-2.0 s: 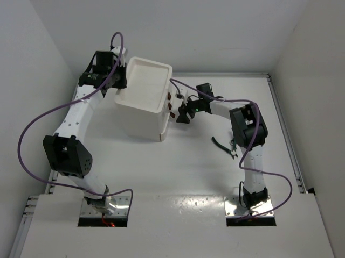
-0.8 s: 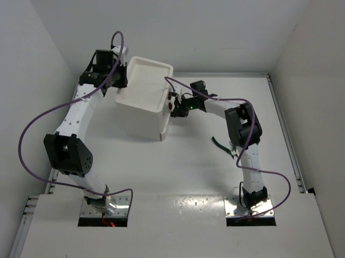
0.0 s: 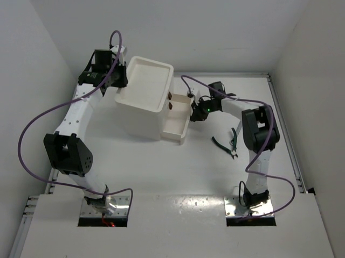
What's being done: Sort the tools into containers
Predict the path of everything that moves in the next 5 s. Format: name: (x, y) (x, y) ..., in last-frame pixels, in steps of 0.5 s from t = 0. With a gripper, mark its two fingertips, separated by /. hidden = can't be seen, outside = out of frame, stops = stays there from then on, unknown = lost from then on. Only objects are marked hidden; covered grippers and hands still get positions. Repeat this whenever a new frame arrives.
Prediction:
green-handled cutting pliers: (227, 144) (227, 144) (227, 144) (227, 144) (227, 144) (227, 144) (226, 136) (210, 118) (196, 108) (188, 109) (185, 112)
robot's left gripper: (126, 82)/(128, 82) (127, 81)/(129, 81) (124, 82)/(135, 84) (123, 84)/(137, 86) (115, 68)/(133, 70) (111, 58)/(130, 61) (110, 60)/(129, 63) (107, 69)/(127, 70) (115, 76)/(132, 77) (127, 82)/(129, 83) (127, 82)/(130, 83)
robot's right gripper: (191, 119)/(191, 119) (199, 121)/(201, 118) (211, 119)/(216, 111) (228, 126)/(235, 122) (230, 135)/(237, 131) (229, 137)/(236, 134) (232, 131)/(234, 130) (220, 102)/(222, 103) (206, 102)/(208, 103) (197, 100)/(199, 101) (197, 106)/(199, 107)

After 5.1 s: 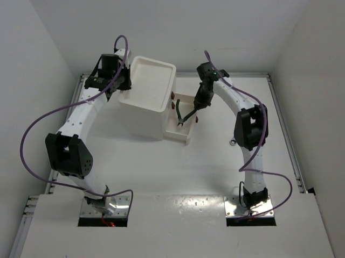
white drawer with brown handle: (180, 118) (180, 118) (180, 118) (180, 118) (180, 118) (180, 118) (180, 118) (180, 118) (173, 117) (160, 116) (157, 115)
green-handled cutting pliers: (185, 113) (173, 117) (172, 119) (172, 119) (172, 119) (172, 119) (172, 119) (172, 120) hidden hidden hidden
robot's left gripper: (127, 82)/(130, 83) (128, 83)/(130, 83) (128, 83)/(130, 83) (128, 83)/(130, 83) (122, 77)/(138, 80) (118, 60)/(132, 63) (128, 79)/(137, 81) (129, 80)/(132, 80) stops
robot's right gripper: (196, 108)/(198, 109) (184, 111)/(186, 112) (179, 107)/(185, 109) (198, 92)/(205, 93) (209, 114)/(220, 114) (208, 119)/(216, 120) (207, 117)/(216, 119) (205, 126)/(207, 126) (190, 122)/(192, 124) (176, 116)/(178, 117) (172, 119)/(175, 120)

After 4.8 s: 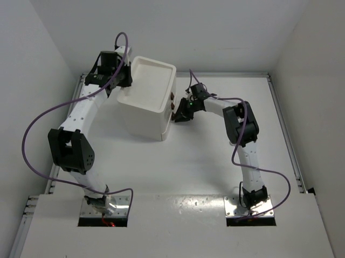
white drawer cabinet with tray top: (147, 98) (147, 98) (152, 98) (164, 99) (172, 98) stops
white drawer with brown handle: (157, 116) (156, 115) (159, 115) (171, 115) hidden hidden hidden hidden hidden hidden hidden
robot's left gripper: (130, 80)/(133, 80) (131, 80)/(133, 81) (135, 81)/(138, 81) (148, 82)/(150, 82) (154, 83)/(161, 82) (155, 80)/(166, 79) (132, 44)/(148, 44) (113, 51)/(129, 49) (108, 54)/(123, 51) (108, 54)/(124, 51) (110, 56)/(125, 54)
robot's right gripper: (172, 120)/(175, 121) (172, 117)/(175, 119) (186, 100)/(193, 103) (217, 90)/(230, 94) (225, 103)/(238, 107) (225, 105)/(237, 109) (235, 113)/(247, 118) (237, 123)/(244, 127) (236, 125)/(242, 128) (239, 127)/(242, 129) (236, 127)/(239, 129)

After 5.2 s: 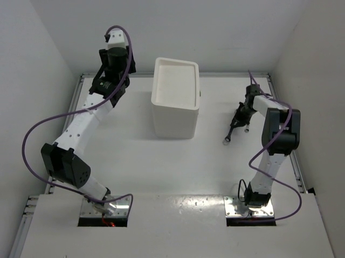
large silver wrench: (234, 123) (233, 100) (230, 77) (196, 70) (183, 75) (177, 87) stops
robot's left gripper: (112, 62)/(126, 60) (115, 71)/(130, 70) (116, 74)/(130, 73) (116, 75)/(130, 74) (116, 77)/(130, 77) (115, 78)/(128, 78) (114, 79)/(130, 78) (114, 77)/(130, 76) (111, 77)/(127, 76) (108, 78)/(124, 77) (108, 80)/(124, 79)
robot's right gripper: (232, 125)/(235, 126) (235, 110)/(237, 111) (229, 75)/(230, 76) (195, 70)/(196, 71) (180, 75)/(182, 76) (176, 86)/(178, 86) (171, 82)/(181, 79) (222, 60)/(234, 61) (247, 121)/(256, 123) (246, 121)/(253, 123) (246, 124)/(253, 125)

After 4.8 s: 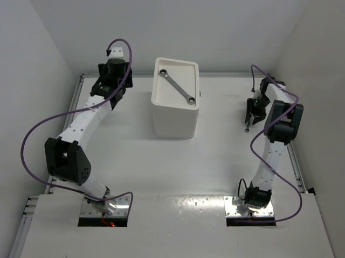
small silver wrench: (249, 121) (249, 121) (247, 121) (224, 95) (201, 69) (190, 67) (182, 77) (179, 81) (181, 77) (184, 77) (185, 78)
robot's left gripper: (108, 79)/(124, 78) (107, 80)/(123, 79) (107, 81)/(122, 80) (109, 85)/(129, 85) (114, 84)/(133, 87) (113, 85)/(132, 88) (112, 86)/(132, 89) stops
robot's right gripper: (246, 123)/(253, 124) (247, 122)/(252, 123) (246, 122)/(247, 122) (242, 84)/(242, 84) (206, 59)/(206, 59) (188, 66)/(188, 66) (180, 83)/(180, 83) (180, 81)/(180, 81) (183, 77)/(183, 77) (186, 77)/(186, 77) (184, 74)/(188, 76)

